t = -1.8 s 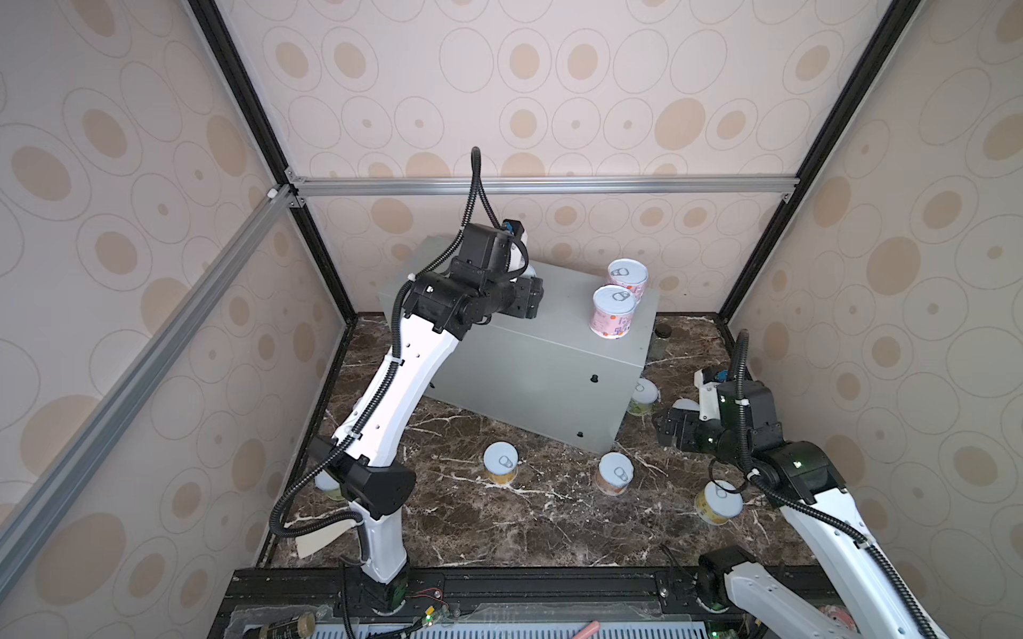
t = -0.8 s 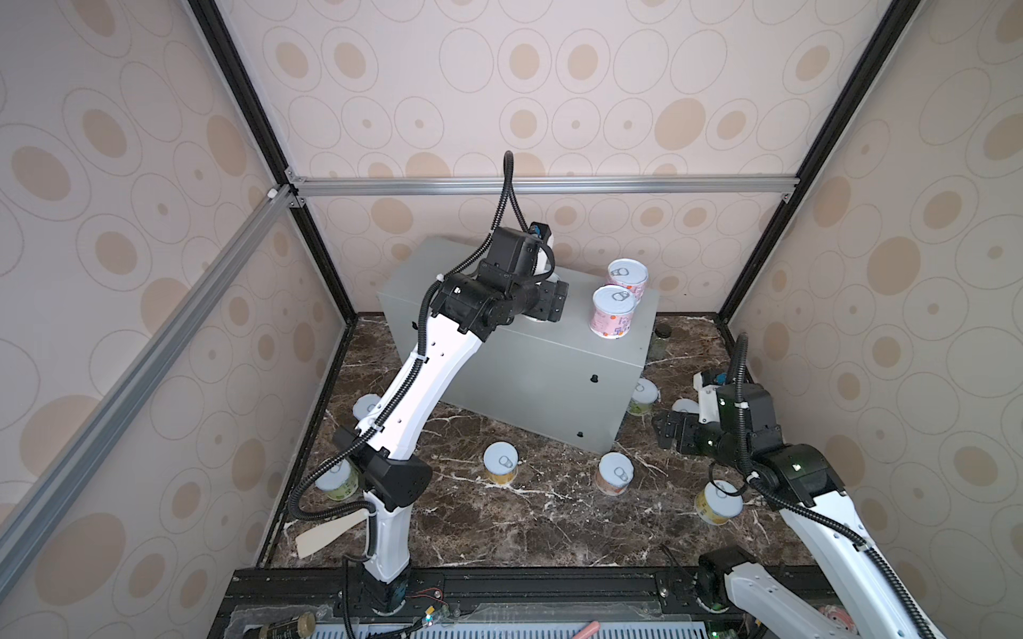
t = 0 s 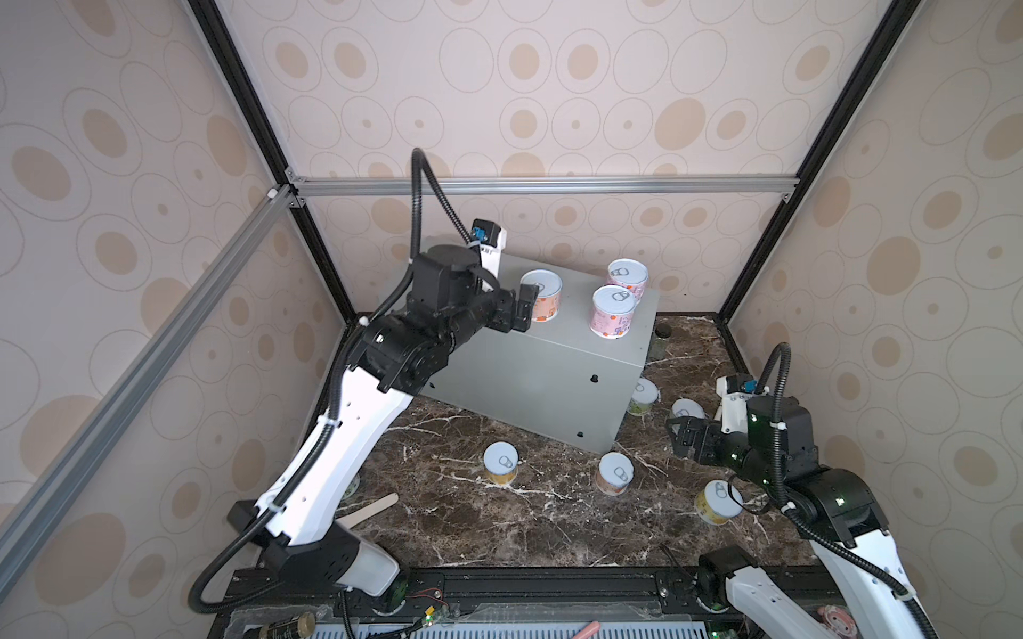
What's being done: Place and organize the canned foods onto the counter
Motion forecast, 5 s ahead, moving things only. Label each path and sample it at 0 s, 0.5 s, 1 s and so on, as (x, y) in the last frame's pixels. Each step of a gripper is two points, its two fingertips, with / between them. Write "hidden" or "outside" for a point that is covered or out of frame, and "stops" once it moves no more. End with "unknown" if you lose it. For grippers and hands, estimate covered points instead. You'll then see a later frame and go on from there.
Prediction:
peach-orange can: (540, 296) (540, 296) (540, 296) (543, 294) (554, 290) (564, 286) (576, 284) (582, 282) stops
robot's left gripper: (487, 278)/(537, 288) (489, 312)/(527, 328) (505, 303)/(531, 315) (520, 303)/(538, 313) (533, 292)/(547, 301) (545, 290)/(558, 298) (557, 287)/(570, 296) (566, 284)/(578, 293) (564, 284)/(581, 294) (544, 271)/(573, 288) (500, 303)/(538, 328)
robot's right gripper: (667, 422)/(710, 427) (665, 417)/(706, 422) (650, 409)/(689, 413) (640, 404)/(677, 407) (637, 402)/(674, 404) (637, 403)/(673, 404) (636, 406)/(673, 406) (638, 406)/(674, 406) (638, 406)/(674, 406) (643, 411)/(679, 412) (648, 426)/(682, 426)

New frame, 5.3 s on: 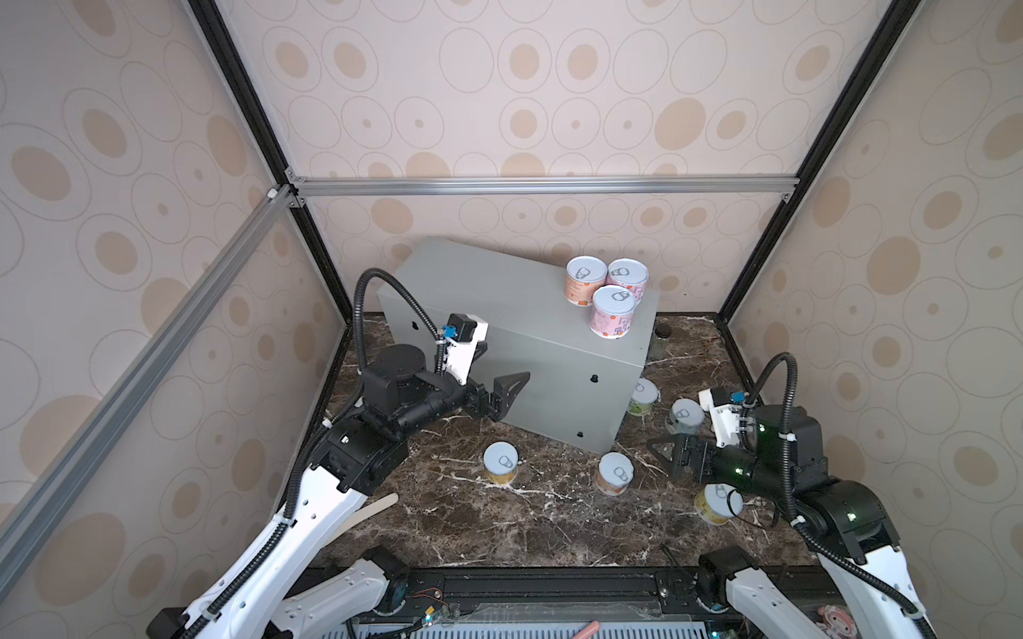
robot's left gripper: (492, 350)/(528, 375) (508, 423)/(543, 449) (540, 456)/(572, 485) (556, 469)/(584, 500) (578, 464)/(604, 496) (599, 456)/(625, 488) (606, 459)/(630, 488) (613, 456)/(635, 483) (619, 456)/(639, 480) (611, 460)/(631, 484) (609, 451)/(631, 476)
robot's right gripper: (648, 441)/(680, 443) (639, 469)/(670, 476) (632, 476)/(662, 485) (626, 473)/(655, 483) (624, 470)/(651, 482) (621, 466)/(648, 477) (625, 459)/(652, 471) (629, 455)/(656, 467) (633, 454)/(660, 465) (636, 454)/(664, 465) (643, 450)/(672, 459)

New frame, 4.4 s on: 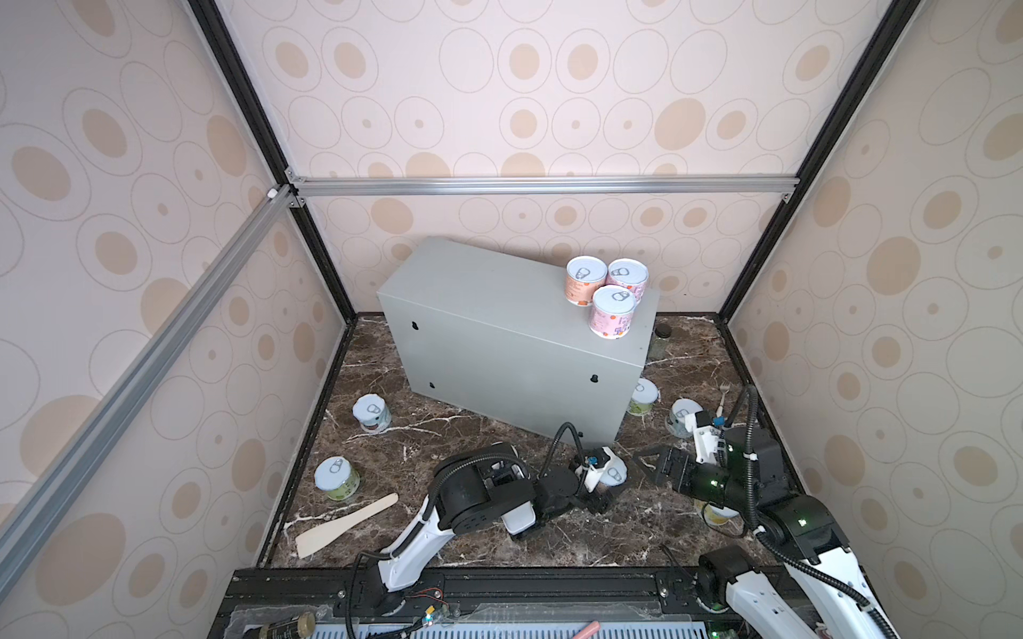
orange and white can: (609, 476) (602, 469) (594, 461) (575, 450) (541, 435) (521, 424) (526, 384) (542, 334) (555, 322) stops
robot's left gripper: (611, 460)/(631, 484) (610, 453)/(632, 478) (599, 443)/(623, 468) (580, 434)/(605, 461) (535, 417)/(562, 441) (514, 410)/(543, 431) (517, 374)/(547, 392) (535, 319)/(566, 337) (548, 307)/(577, 324) (556, 300)/(584, 317) (549, 284)/(585, 310)
robot's right gripper: (635, 455)/(663, 466) (640, 451)/(669, 460) (648, 448)/(680, 454) (651, 450)/(684, 454) (647, 443)/(679, 447) (642, 413)/(673, 417) (644, 406)/(676, 408) (645, 409)/(676, 410) (648, 416)/(679, 415) stops

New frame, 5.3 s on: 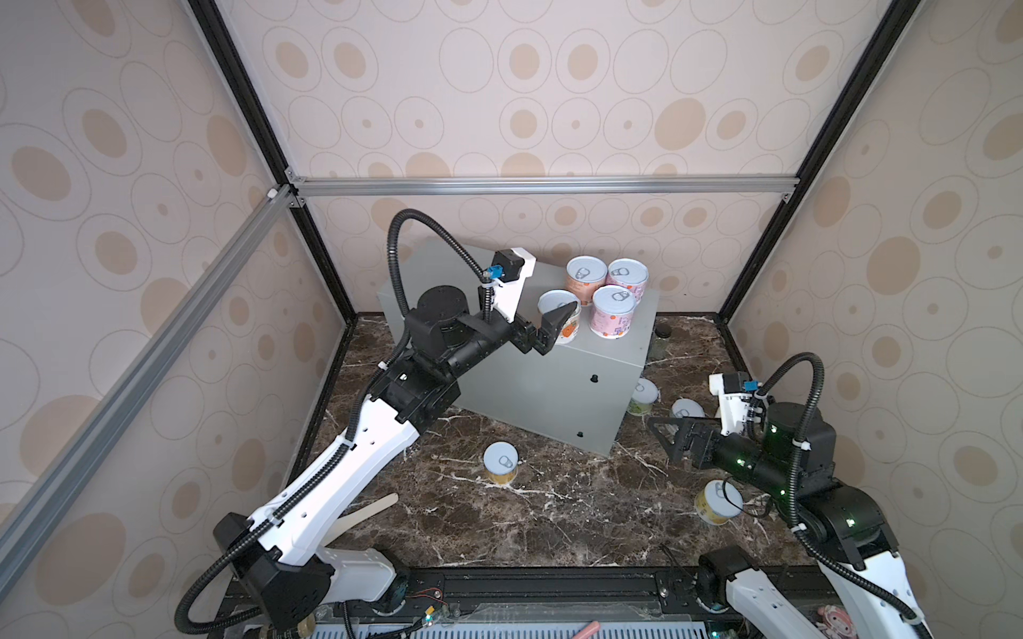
orange and white can: (558, 316) (558, 316) (561, 314) (565, 310) (570, 308) (576, 307) stops
robot's left gripper: (532, 272)/(572, 303) (519, 315)/(544, 335) (530, 325)/(550, 338) (540, 323)/(558, 334) (554, 309)/(571, 320) (558, 308)/(574, 318) (552, 305)/(578, 322) (501, 322)/(540, 345) (466, 374)/(507, 387) (461, 417)/(500, 425) (470, 447)/(507, 453)
robot's right gripper: (649, 419)/(680, 420) (651, 415)/(682, 415) (653, 413)/(684, 412) (654, 421)/(686, 419) (657, 426)/(691, 423) (654, 426)/(687, 423) (655, 432)/(689, 428) (652, 427)/(686, 423) (655, 439)/(690, 436) (649, 465)/(682, 468) (635, 471)/(665, 478)

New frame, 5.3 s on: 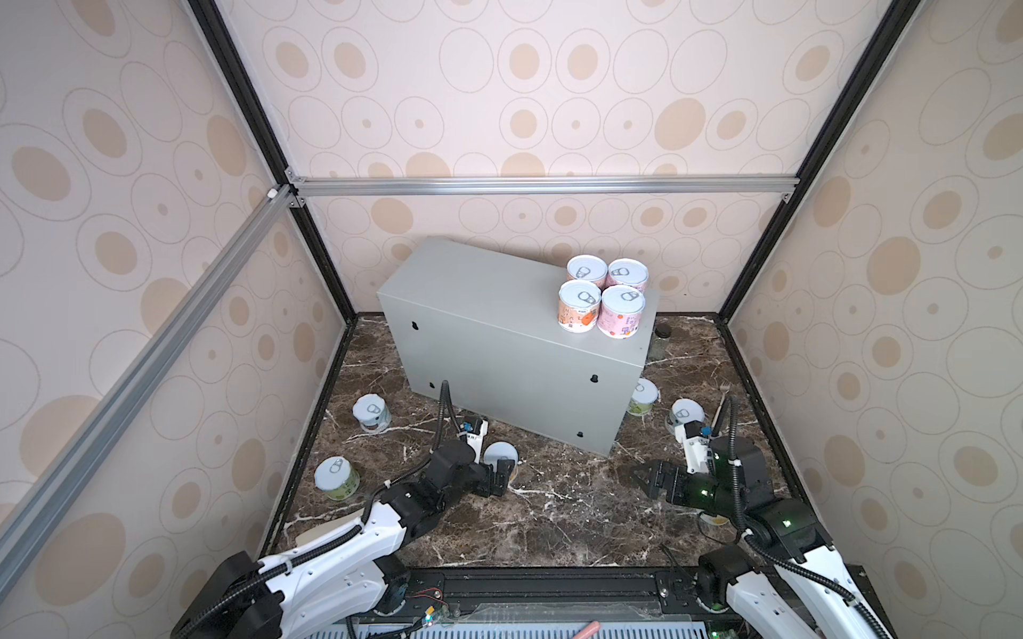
yellow can: (500, 463) (500, 463) (506, 460) (511, 461) (509, 458) (501, 441) (491, 412) (483, 377) (488, 359) (491, 340) (495, 315)
robot's left gripper: (479, 455)/(515, 462) (486, 465)/(520, 472) (495, 464)/(525, 471) (504, 463)/(531, 471) (502, 462)/(528, 470) (494, 441)/(521, 449) (484, 411)/(515, 418) (469, 377)/(505, 385) (473, 364)/(509, 375) (475, 345)/(510, 354) (475, 315)/(511, 324)
robot's right gripper: (631, 470)/(661, 477) (629, 468)/(659, 475) (628, 466)/(658, 472) (629, 465)/(659, 471) (630, 464)/(660, 469) (633, 462)/(663, 466) (641, 456)/(671, 458) (645, 448)/(675, 447) (648, 440)/(680, 438) (652, 435)/(685, 433) (654, 426)/(687, 423)

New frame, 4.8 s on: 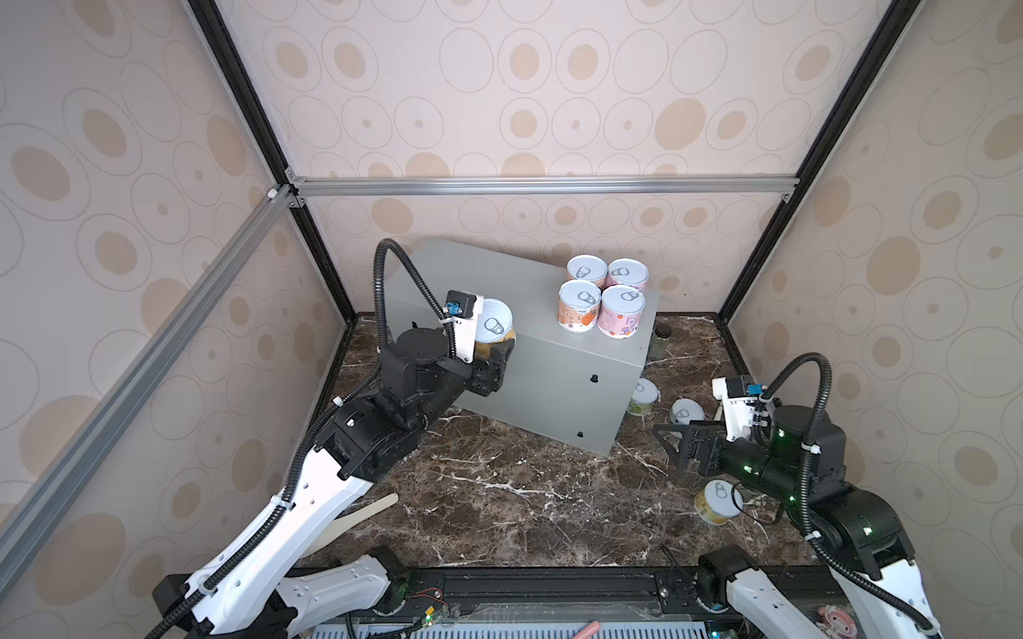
yellow can: (491, 327) (500, 296) (510, 278) (521, 261) (528, 260) (535, 263) stops
robot's left gripper: (475, 330)/(510, 340) (483, 300)/(518, 309) (495, 273)/(528, 280) (505, 259)/(537, 266) (510, 261)/(541, 267) (518, 257)/(548, 262) (524, 267)/(552, 273) (521, 258)/(555, 266) (499, 241)/(539, 249) (456, 255)/(480, 255) (479, 241)/(498, 241)
robot's right gripper: (654, 426)/(687, 423) (652, 415)/(686, 413) (654, 397)/(687, 395) (667, 360)/(707, 365) (672, 345)/(713, 355) (670, 330)/(704, 347) (670, 330)/(704, 347) (669, 331)/(703, 347) (675, 336)/(708, 349) (668, 350)/(700, 362) (660, 360)/(691, 372)

